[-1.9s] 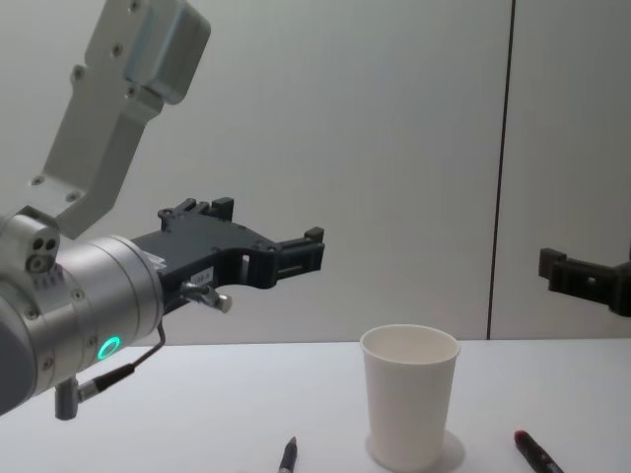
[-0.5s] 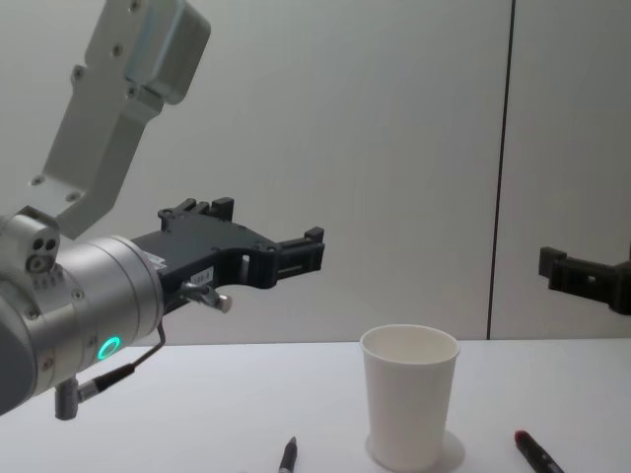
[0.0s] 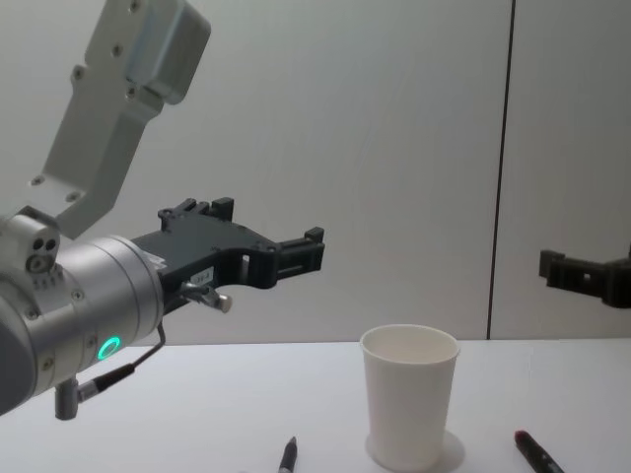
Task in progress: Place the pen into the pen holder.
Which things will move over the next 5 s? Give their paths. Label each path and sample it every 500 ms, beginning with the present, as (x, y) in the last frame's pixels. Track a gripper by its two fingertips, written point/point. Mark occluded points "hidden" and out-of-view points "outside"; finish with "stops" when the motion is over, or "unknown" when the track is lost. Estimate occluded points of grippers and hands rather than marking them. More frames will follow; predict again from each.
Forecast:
black marker with red ends: (560, 471) (560, 471) (560, 471) (560, 471) (560, 471) (560, 471) (557, 471) (555, 471) (554, 449) (549, 384) (532, 308)
right gripper: (546, 259)/(629, 249) (533, 314)/(620, 306) (527, 358)/(611, 350) (521, 402)/(601, 394) (517, 441)/(594, 433) (523, 457)/(588, 448) (531, 463)/(563, 456) (535, 457)/(549, 452) (533, 428)/(547, 423) (529, 364)/(546, 357) (516, 291)/(534, 278)

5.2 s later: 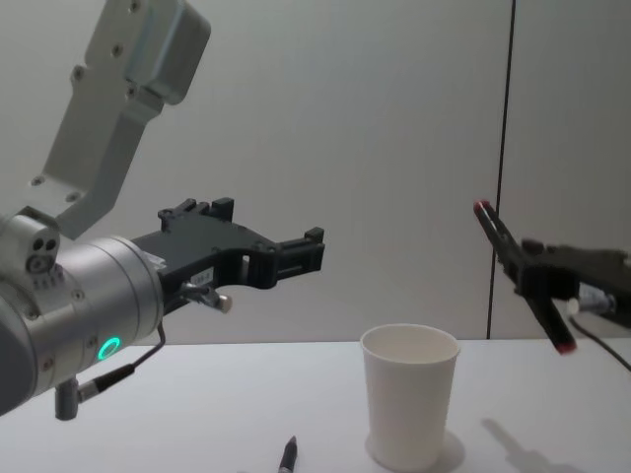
black marker with red ends: (524, 277) (472, 219) (427, 219) (407, 257) (404, 304) (401, 351) (400, 370) stops
right gripper: (509, 262)/(527, 246) (457, 202)/(479, 190) (412, 203)/(433, 192) (390, 235)/(412, 222) (372, 245)/(413, 230) (354, 255)/(414, 237) (374, 240)/(444, 226) (419, 207)/(495, 202) (492, 209)/(574, 209) (554, 240)/(629, 243) (578, 255)/(629, 258)

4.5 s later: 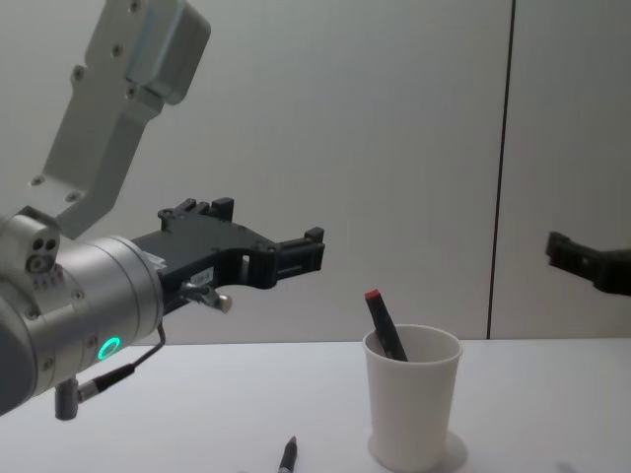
left gripper: (226, 205)/(315, 235) (226, 205)/(315, 235) (226, 205)/(315, 235) (225, 217)/(314, 245) (224, 273)/(311, 297) (229, 339)/(313, 359) (229, 391)/(313, 414) (227, 437)/(308, 460) (229, 467)/(307, 471) (237, 471)/(306, 471) (259, 471)/(290, 471)
right gripper: (554, 240)/(629, 243) (578, 255)/(629, 258) (602, 270)/(629, 273) (606, 272)/(629, 275) stops

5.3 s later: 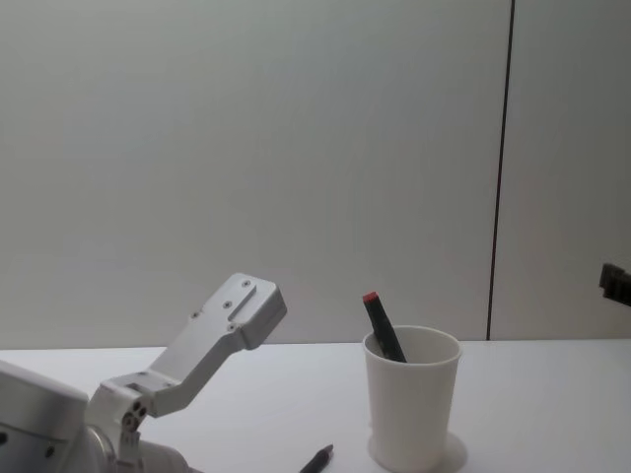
black and silver ballpoint pen: (286, 471) (282, 471) (257, 404) (232, 334) (232, 259) (276, 169) (341, 104) (408, 81) (438, 71) (446, 68) (448, 68)
left gripper: (269, 471)/(283, 471) (265, 471)/(279, 471) (242, 405)/(257, 410) (218, 337)/(235, 347) (213, 265)/(233, 275) (250, 184)/(271, 196) (312, 123)/(333, 135) (376, 99)/(397, 113) (403, 89)/(425, 103) (411, 86)/(434, 100) (413, 85)/(435, 100)
right gripper: (607, 273)/(629, 276) (607, 273)/(629, 276) (607, 273)/(629, 276) (607, 273)/(629, 276) (607, 273)/(629, 276) (607, 273)/(629, 276) (607, 273)/(629, 276) (590, 261)/(629, 263) (558, 215)/(629, 219) (540, 128)/(629, 152) (543, 75)/(613, 96)

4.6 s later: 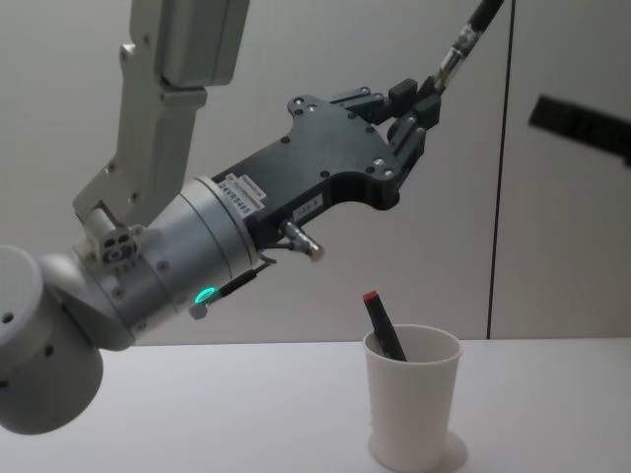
black and silver ballpoint pen: (447, 68) (448, 68) (449, 68) (450, 68) (450, 68) (450, 68) (450, 68) (454, 65) (457, 60) (488, 81) (526, 109)
left gripper: (412, 86)/(435, 100) (413, 85)/(436, 100) (414, 85)/(436, 100) (415, 85)/(437, 100) (415, 85)/(437, 100) (415, 85)/(437, 100) (414, 84)/(438, 100) (411, 81)/(444, 102) (397, 71)/(462, 114) (390, 68)/(469, 119) (387, 66)/(472, 121)
right gripper: (537, 108)/(629, 138) (545, 67)/(609, 85) (553, 25)/(587, 32) (542, 0)/(560, 7) (509, 0)/(525, 21) (483, 0)/(501, 16) (473, 0)/(486, 7) (474, 0)/(487, 4) (478, 0)/(491, 1) (503, 24)/(520, 20) (533, 55)/(556, 44)

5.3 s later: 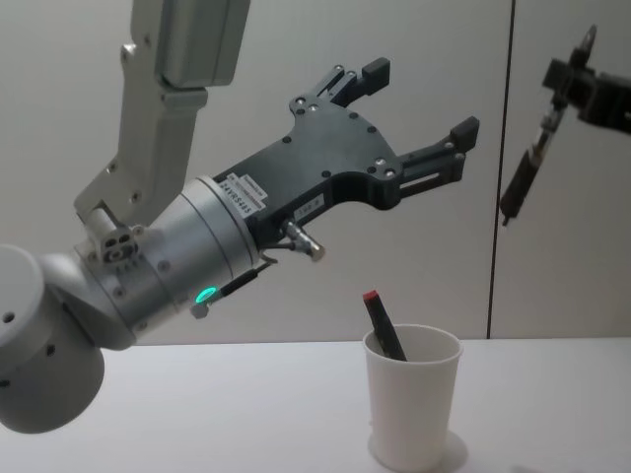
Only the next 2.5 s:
black and silver ballpoint pen: (549, 126) (528, 197) (493, 248) (462, 261) (448, 308) (433, 355)
right gripper: (551, 73)/(577, 59) (527, 149)/(551, 136) (491, 205)/(513, 192) (459, 220)/(480, 209) (437, 226)/(478, 217) (414, 232)/(477, 225)

